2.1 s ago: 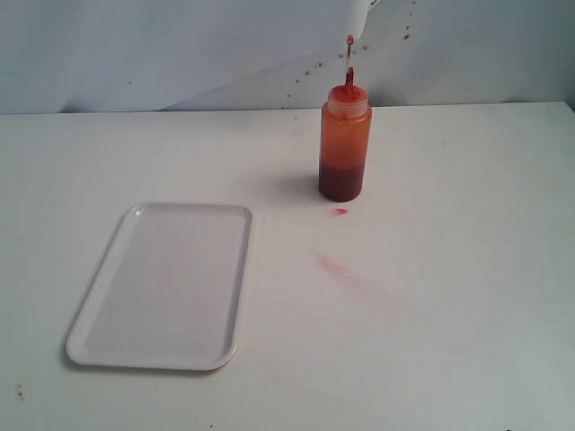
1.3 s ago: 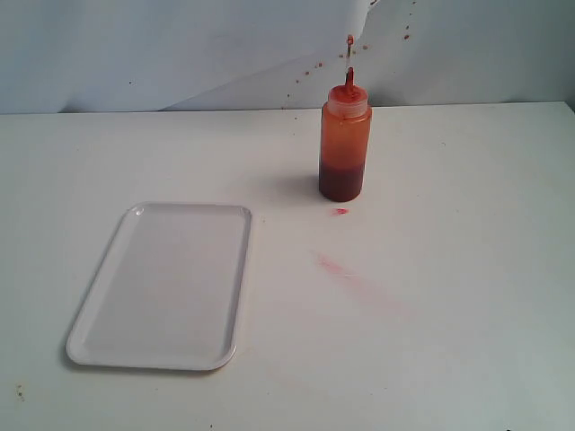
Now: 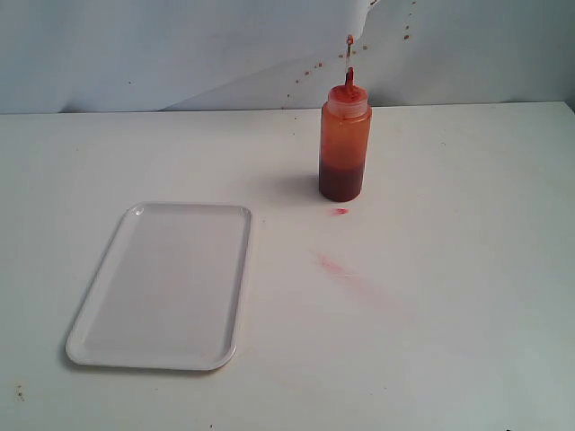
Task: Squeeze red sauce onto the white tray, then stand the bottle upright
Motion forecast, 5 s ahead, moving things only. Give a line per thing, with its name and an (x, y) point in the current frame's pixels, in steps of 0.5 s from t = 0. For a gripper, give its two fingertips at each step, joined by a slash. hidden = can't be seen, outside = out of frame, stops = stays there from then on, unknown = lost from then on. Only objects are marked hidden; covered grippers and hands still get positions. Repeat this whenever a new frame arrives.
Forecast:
robot's left gripper: outside outside (81, 106)/(81, 106) (243, 181)/(243, 181) (258, 164)/(300, 187) (272, 157)/(315, 187) (307, 165)/(347, 201) (323, 156)/(366, 187) (321, 160)/(364, 188) (330, 162)/(367, 177) (330, 163)/(364, 176)

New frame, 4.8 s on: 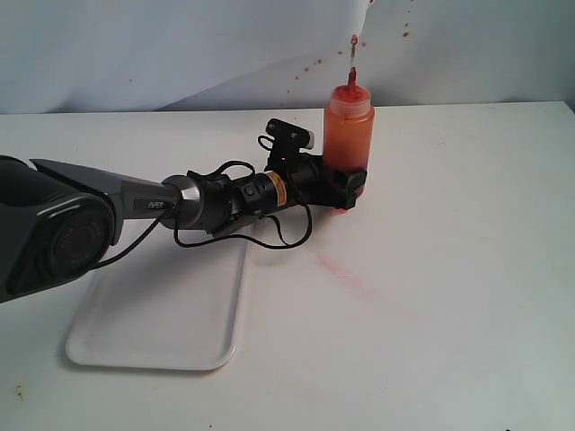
red sauce squeeze bottle: (347, 142) (338, 144) (329, 145) (322, 128) (289, 111) (96, 158) (22, 189) stops
robot's left gripper: (330, 163)/(364, 176) (329, 163)/(362, 177) (312, 168)/(346, 185) (303, 151)/(337, 174) (278, 146)/(316, 172) (111, 179)/(168, 215) outside/(59, 223) outside/(57, 223) outside/(55, 223) outside/(54, 223) outside/(59, 223)

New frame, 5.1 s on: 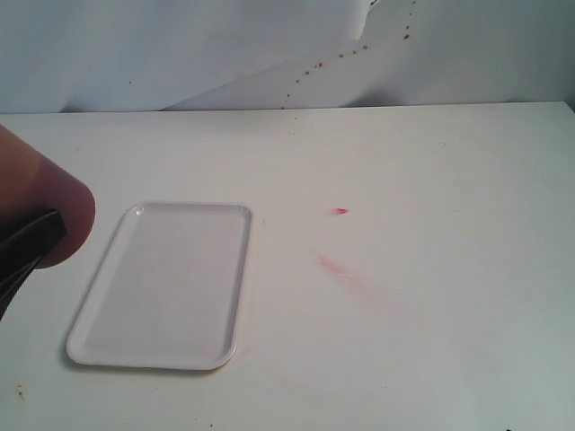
red sauce squeeze bottle: (22, 190) (31, 176) (39, 155) (47, 135) (34, 144) (31, 148) (54, 166) (72, 176) (74, 177) (77, 175) (83, 171)
robot's left gripper: outside/(58, 222) outside/(55, 194) outside/(21, 124) outside outside outside (28, 98)/outside (41, 100)/outside (49, 102)/outside (47, 99)/outside (50, 97)/(4, 148)
robot's right gripper: outside outside outside outside (280, 59)/(280, 59) (267, 97)/(267, 97) (218, 183)/(233, 145) (160, 203)/(189, 147) (109, 199)/(151, 141) (43, 223)/(92, 159) (52, 205)/(90, 161)

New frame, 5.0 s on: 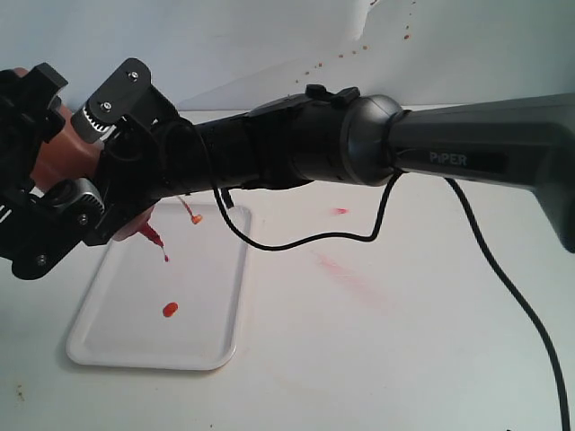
red sauce squeeze bottle: (83, 171) (82, 170) (58, 160) (56, 160) (55, 159) (54, 154) (54, 154) (53, 154) (53, 156) (54, 158) (55, 162)
robot's left gripper: (50, 97)/(4, 148) (50, 97)/(4, 148) (42, 97)/outside (39, 97)/outside (39, 98)/outside stops
robot's right gripper: (52, 205)/(90, 161) (52, 205)/(91, 161) (45, 217)/(100, 152) (48, 219)/(104, 151) (36, 218)/(96, 147) (52, 205)/(91, 158) (48, 208)/(90, 158) (32, 216)/(90, 140) (37, 224)/(93, 150) (53, 207)/(89, 158) (63, 234)/(101, 144)

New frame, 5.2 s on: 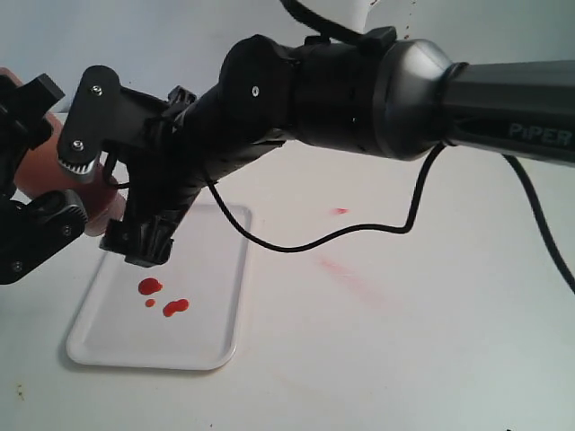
red sauce squeeze bottle: (56, 163) (58, 168) (71, 193) (90, 215) (101, 223) (101, 224) (94, 209) (89, 195) (91, 193) stops
robot's left gripper: (36, 100)/outside (19, 95)/outside (31, 115)/outside (53, 152)/(10, 205) (60, 166)/(27, 225) (54, 185)/(33, 249) (42, 179)/(31, 247) (29, 158)/(31, 232) (41, 158)/(45, 232) stops
robot's right gripper: (107, 244)/(135, 154) (189, 186)/(197, 165) (257, 134)/(257, 134) (429, 77)/(429, 76) (425, 105)/(425, 105) (426, 99)/(426, 99) (426, 98)/(426, 98) (439, 140)/(439, 140) (341, 199)/(412, 234) (205, 214)/(222, 257) (115, 168)/(131, 215)

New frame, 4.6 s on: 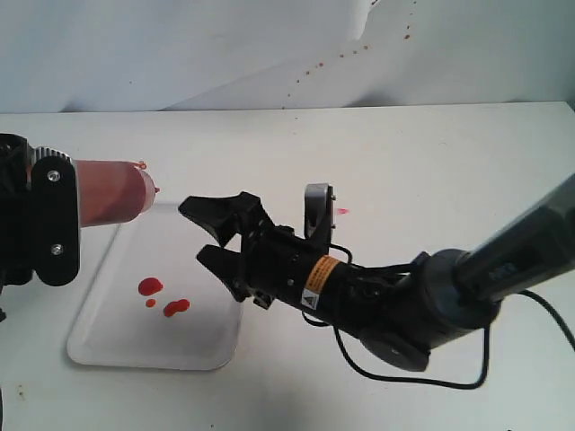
red sauce squeeze bottle: (92, 192) (92, 190) (93, 188) (93, 188) (93, 188) (93, 187) (95, 186) (107, 180) (119, 177) (127, 176) (151, 182)
robot's left gripper: (41, 158)/(45, 232) (41, 155)/(44, 229) (45, 153)/(48, 227) (46, 153)/(49, 227) (46, 153)/(49, 227) (46, 153)/(49, 227) (51, 152)/(54, 226) (65, 150)/(70, 225) (66, 155)/(71, 227) (71, 225)/(73, 230) (91, 241)/(91, 241)
robot's right gripper: (185, 205)/(202, 248) (115, 183)/(130, 229) (115, 206)/(129, 249) (109, 224)/(119, 250) (104, 246)/(106, 253) (102, 205)/(118, 271) (113, 171)/(110, 249) (63, 118)/(58, 201) (61, 128)/(65, 190) (51, 184)/(88, 210) (99, 210)/(155, 194)

